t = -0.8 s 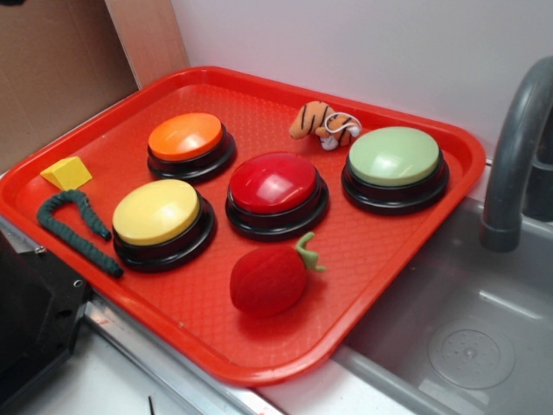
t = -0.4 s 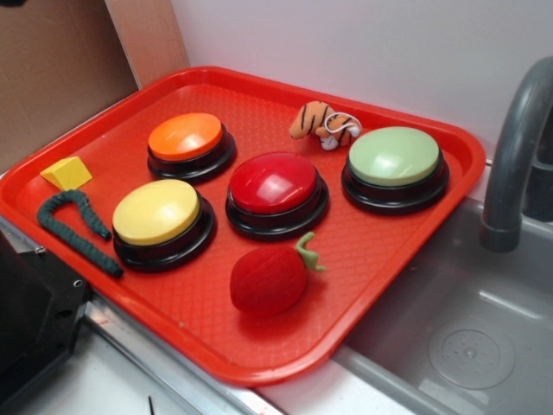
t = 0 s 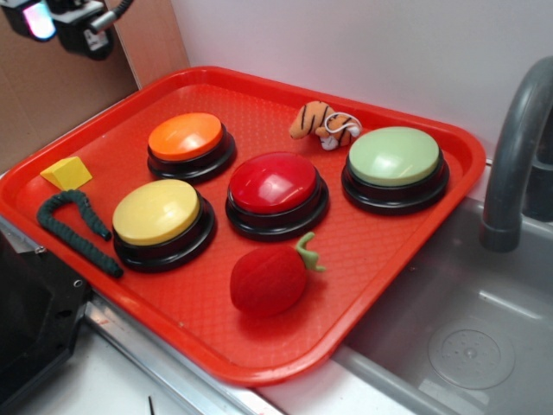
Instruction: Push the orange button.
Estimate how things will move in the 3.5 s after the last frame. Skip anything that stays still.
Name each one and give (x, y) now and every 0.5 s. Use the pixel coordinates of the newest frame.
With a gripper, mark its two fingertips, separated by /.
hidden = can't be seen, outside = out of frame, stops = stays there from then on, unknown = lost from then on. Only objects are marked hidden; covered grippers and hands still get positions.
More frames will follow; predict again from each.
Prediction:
robot's right gripper: (66, 39)/(110, 55) (121, 92)/(156, 115) (170, 121)/(199, 148) (188, 118)/(217, 145) (181, 120)/(208, 148) (161, 88)/(195, 113) (142, 74)/(177, 95) (139, 59)/(175, 81)

